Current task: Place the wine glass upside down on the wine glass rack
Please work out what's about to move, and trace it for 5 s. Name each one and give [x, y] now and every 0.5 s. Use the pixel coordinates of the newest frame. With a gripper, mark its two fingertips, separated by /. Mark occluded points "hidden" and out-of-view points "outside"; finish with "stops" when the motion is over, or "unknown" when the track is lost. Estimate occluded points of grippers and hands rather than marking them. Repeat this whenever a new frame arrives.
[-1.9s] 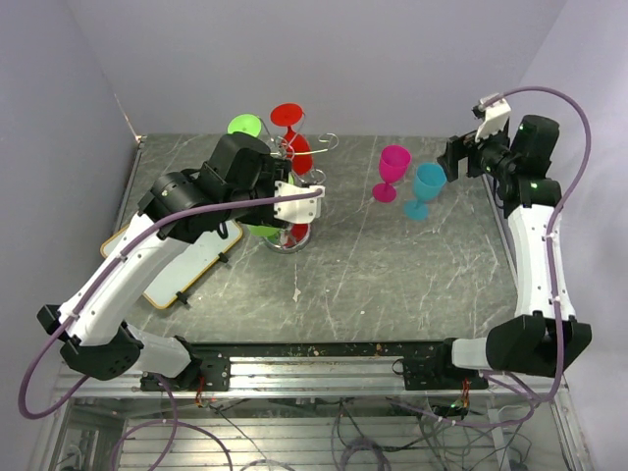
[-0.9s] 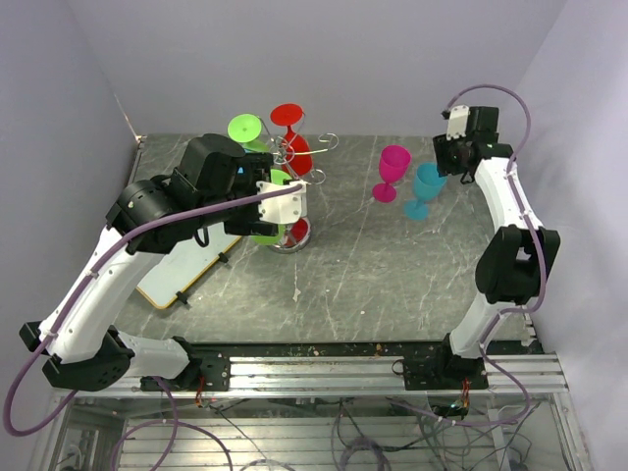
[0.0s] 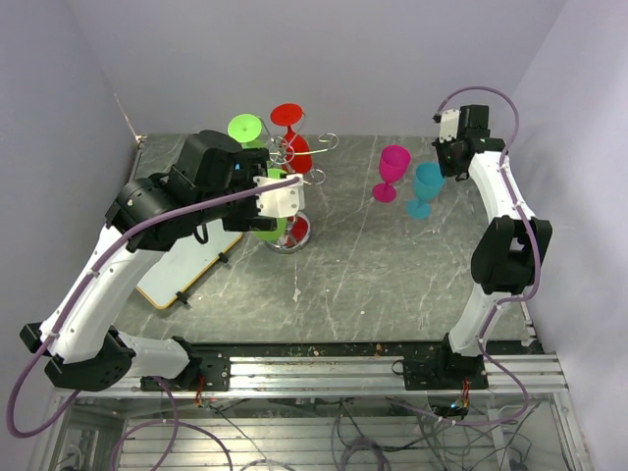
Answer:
teal wine glass: [426, 188] [441, 177] [435, 138] [391, 99] [369, 89] [365, 92] [361, 96] [352, 97] [326, 88] [349, 128] [349, 161]
robot's left gripper: [248, 162]/[254, 205] [233, 143]/[255, 184] [235, 118]/[268, 144] [258, 95]/[288, 113] [281, 93]/[305, 98] [301, 106]/[313, 107] [311, 106]/[311, 106] [302, 103]/[302, 103] [277, 85]/[277, 85] [304, 101]/[304, 101] [333, 137]/[333, 137]
robot's right gripper: [443, 173]/[444, 172] [460, 161]/[461, 161] [461, 126]/[462, 125] [427, 75]/[429, 75] [398, 74]/[398, 73] [395, 76]/[396, 75] [395, 77]/[396, 76] [393, 88]/[403, 75] [419, 92]/[446, 72] [453, 86]/[486, 71] [450, 92]/[481, 78]

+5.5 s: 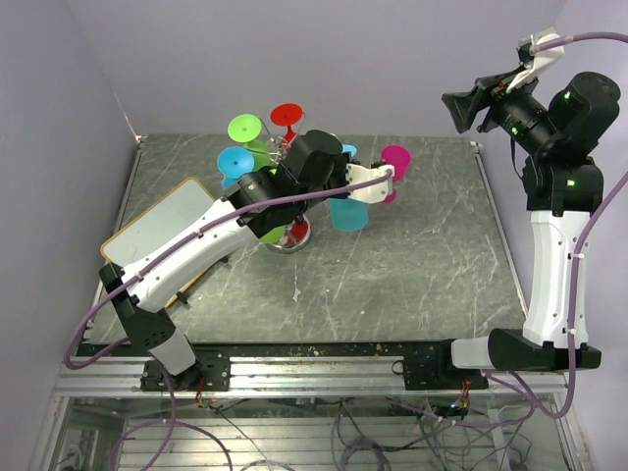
teal wine glass: [348, 195] [336, 197] [326, 196] [321, 197] [316, 198] [312, 202] [312, 205] [317, 208] [321, 210] [323, 212] [315, 207]
robot's left gripper: [335, 161]/[335, 161] [326, 165]/[326, 165] [315, 162]/[315, 162] [310, 164]/[310, 164] [304, 162]/[304, 162] [299, 163]/[299, 163] [298, 168]/[298, 168] [304, 170]/[304, 170] [311, 173]/[311, 173] [318, 176]/[318, 177] [318, 176]/[319, 182]
robot's right gripper: [445, 94]/[475, 80] [443, 97]/[472, 83] [442, 97]/[471, 83] [443, 97]/[472, 83] [445, 96]/[473, 82] [446, 97]/[474, 84] [446, 98]/[474, 85] [447, 109]/[479, 96] [445, 128]/[485, 113] [446, 134]/[485, 119] [444, 135]/[484, 120]

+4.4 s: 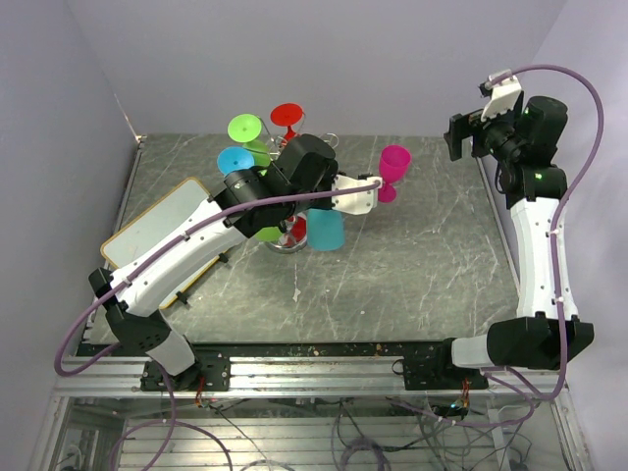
teal wine glass: [324, 213] [316, 207] [311, 203] stops
pink wine glass: [391, 172] [391, 172] [391, 172] [391, 172] [391, 172] [391, 172] [392, 172] [393, 173] [415, 152] [428, 110] [413, 91]
robot's left gripper: [318, 176]/[318, 177] [318, 176]/[318, 181] [324, 177]/[324, 187] [326, 167]/[331, 211] [280, 123]/[306, 161] [221, 101]/[260, 132] [217, 101]/[256, 131] [217, 102]/[256, 133] [215, 99]/[254, 129] [229, 100]/[267, 126] [263, 97]/[295, 116]
robot's right gripper: [446, 134]/[485, 119] [444, 135]/[484, 120] [444, 137]/[483, 121] [442, 139]/[480, 123] [415, 148]/[447, 136] [407, 144]/[427, 138] [404, 158]/[415, 155] [407, 160]/[409, 159] [429, 140]/[431, 140] [452, 96]/[454, 96] [448, 67]/[450, 65]

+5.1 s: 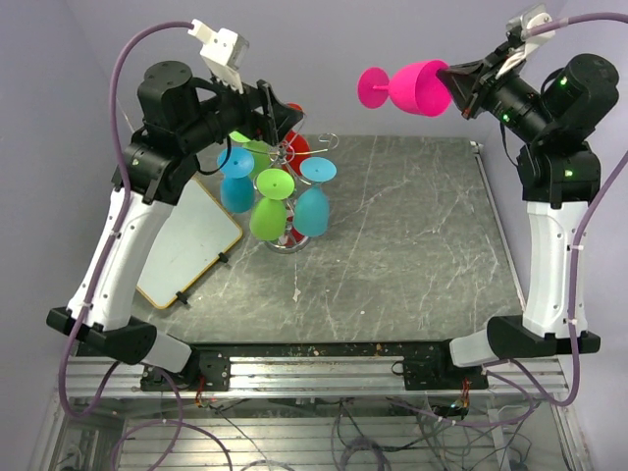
pink wine glass: [408, 88] [389, 100] [385, 104] [384, 104] [380, 108] [357, 107] [323, 83] [329, 85] [347, 100] [361, 106] [354, 117]
robot's left gripper: [271, 97]/[301, 112] [303, 102]/[326, 107] [321, 106]/[333, 108] [335, 114]/[340, 116] [334, 112]/[334, 112] [306, 101]/[306, 101] [271, 74]/[271, 74] [277, 64]/[277, 64] [308, 76]/[308, 76] [332, 81]/[332, 81] [331, 93]/[331, 93]
robot's right gripper: [439, 70]/[441, 69] [418, 80]/[419, 79] [412, 83]/[414, 82] [410, 85]/[411, 84] [407, 89]/[411, 85] [403, 100]/[421, 80] [415, 106]/[440, 86] [433, 110]/[460, 92] [431, 113]/[457, 96] [433, 114]/[459, 98] [435, 116]/[460, 100]

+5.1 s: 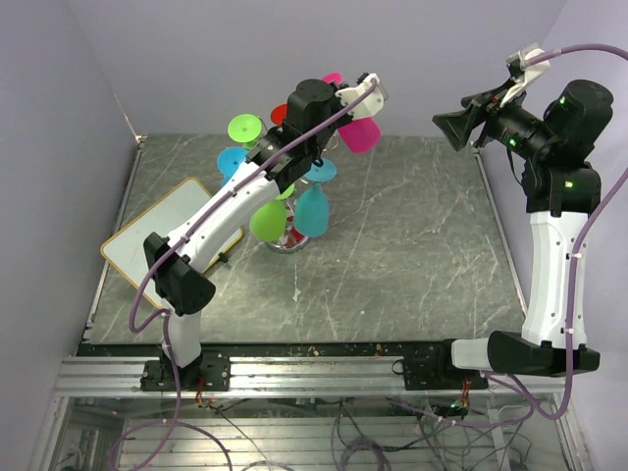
pink wine glass: [352, 119] [329, 126] [325, 136] [325, 148] [327, 160] [329, 171] [331, 177] [334, 175] [334, 170] [327, 166] [325, 164]
robot's left gripper: [328, 92]/[328, 92] [308, 105]/[308, 105] [306, 109]/[306, 109] [310, 122]/[310, 122] [317, 134]/[317, 134] [319, 142]/[319, 142] [324, 144]/[324, 144] [331, 143]/[331, 143] [330, 138]/[330, 139] [322, 134]/[324, 142] [314, 123]/[322, 147]

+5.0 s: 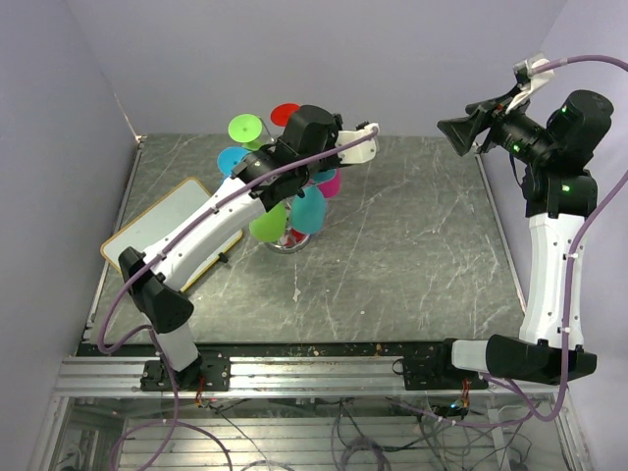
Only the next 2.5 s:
robot's left gripper: [314, 124]/[322, 148] [280, 107]/[298, 138] [174, 121]/[218, 140] [101, 157]/[151, 152] [98, 163]/[149, 160] [97, 193]/[147, 190]
robot's right gripper: [440, 121]/[465, 107] [449, 124]/[481, 109] [460, 159]/[499, 146] [467, 163]/[509, 153] [478, 173]/[526, 165] [471, 186]/[519, 179]

